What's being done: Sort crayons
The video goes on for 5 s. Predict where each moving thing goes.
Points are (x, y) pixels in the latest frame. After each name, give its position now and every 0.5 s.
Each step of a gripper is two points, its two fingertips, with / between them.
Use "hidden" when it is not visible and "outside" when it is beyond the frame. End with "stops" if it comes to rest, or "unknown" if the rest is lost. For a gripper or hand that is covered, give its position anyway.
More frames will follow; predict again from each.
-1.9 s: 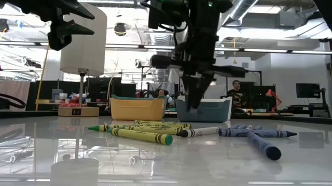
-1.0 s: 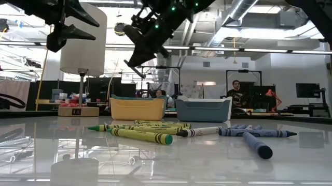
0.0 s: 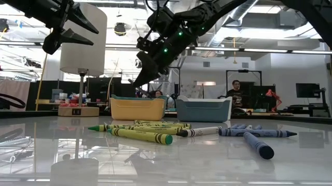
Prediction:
blue crayon: (139, 88) (141, 96) (136, 104) hidden hidden hidden hidden hidden hidden hidden hidden
robot's right gripper: (135, 86)/(135, 86) (137, 92)/(137, 92) (134, 102)/(134, 102) (133, 103)/(135, 103) (134, 89)/(136, 90) (183, 63)/(184, 65) (233, 84)/(229, 86) (264, 129)/(258, 129) (263, 119)/(256, 117) (260, 132)/(254, 130) (256, 142)/(253, 140)

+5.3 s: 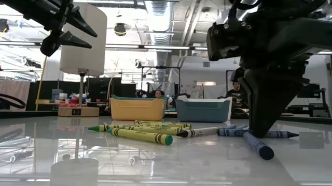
blue crayon: (257, 133) (217, 94) (176, 70) (147, 64) (139, 79) (138, 94) (142, 105) (144, 107) hidden hidden hidden
blue crayon: (238, 129) (231, 128) (228, 128) stops
blue crayon: (228, 128) (223, 128) stops
robot's right gripper: (252, 141)/(251, 141) (222, 97)/(222, 97) (167, 68)/(167, 68) (144, 62)/(144, 62) (135, 81)/(135, 81) (140, 94)/(140, 94) (142, 108)/(142, 108) (143, 108)/(143, 108) (143, 108)/(145, 108) (132, 78)/(134, 79) (181, 49)/(185, 50)

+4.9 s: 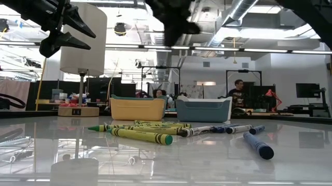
blue crayon: (257, 130) (257, 130) (257, 130) (255, 130) (251, 130) (248, 130) (244, 129) (244, 129) (248, 130) (251, 129) (252, 126)
robot's left gripper: (91, 47)/(95, 38) (91, 47)/(95, 37) (91, 47)/(95, 37) (90, 49)/(94, 38) (89, 50)/(94, 39) (88, 51)/(93, 40) stops
robot's right gripper: (167, 47)/(170, 49) (205, 59)/(211, 59) (266, 69)/(276, 68) (290, 53)/(298, 53) (261, 107)/(269, 108) (258, 127)/(267, 128) (251, 120)/(260, 121) (245, 122)/(253, 123) (245, 128)/(254, 129) (252, 130)/(256, 130) (250, 125)/(250, 125)

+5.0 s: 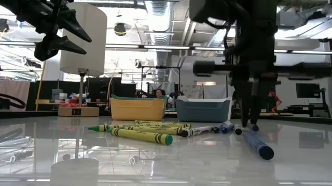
blue crayon: (252, 126) (224, 80) (184, 69) (147, 58) (133, 80) (136, 103) hidden hidden hidden hidden hidden
robot's left gripper: (86, 52)/(91, 42) (85, 53)/(89, 42) (84, 52)/(88, 41) (87, 53)/(92, 43) (87, 54)/(93, 44) (86, 56)/(92, 47) (85, 57)/(91, 48) (85, 57)/(91, 48) (85, 57)/(91, 48) (83, 57)/(88, 48) (83, 57)/(87, 48)
robot's right gripper: (250, 125)/(250, 125) (225, 83)/(225, 83) (162, 59)/(162, 59) (146, 55)/(146, 55) (131, 80)/(131, 80) (135, 105)/(135, 105) (138, 111)/(138, 111) (138, 108)/(139, 108) (148, 67)/(150, 68) (178, 57)/(183, 57) (234, 40)/(245, 40)

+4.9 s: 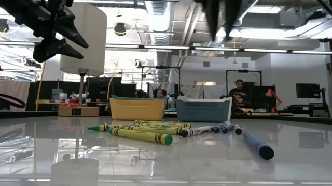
blue crayon: (259, 146) (259, 146) (259, 146) (258, 143) (257, 141) (255, 138) (216, 117) (176, 96) (145, 85) (136, 92) (139, 100)
robot's right gripper: (221, 40)/(230, 41) (242, 65)/(274, 65) (242, 114)/(276, 114) (241, 138)/(276, 138) (256, 138)/(263, 138) (249, 132)/(250, 132) (188, 70)/(188, 70) (162, 81)/(163, 81) (140, 80)/(140, 80) (134, 92)/(134, 92) (137, 106)/(137, 106)

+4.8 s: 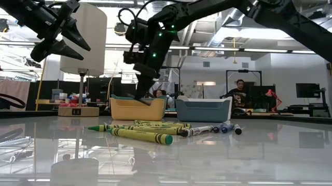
black crayon with gray wrapper: (238, 130) (238, 130) (238, 130) (238, 130) (238, 130) (238, 130) (238, 130) (238, 130) (238, 130) (243, 130) (265, 131)
robot's left gripper: (84, 58)/(90, 50) (84, 58)/(90, 51) (83, 59)/(89, 51) (83, 59)/(89, 52) (82, 60)/(88, 53) (80, 61)/(84, 53) stops
robot's right gripper: (138, 100)/(138, 100) (138, 110)/(138, 110) (138, 110)/(139, 109) (139, 82)/(140, 82) (163, 63)/(166, 65) (179, 51)/(185, 53) (210, 58)/(221, 58) (235, 99)/(246, 96) (215, 114)/(225, 113) (211, 128)/(222, 129) (216, 131)/(222, 131)

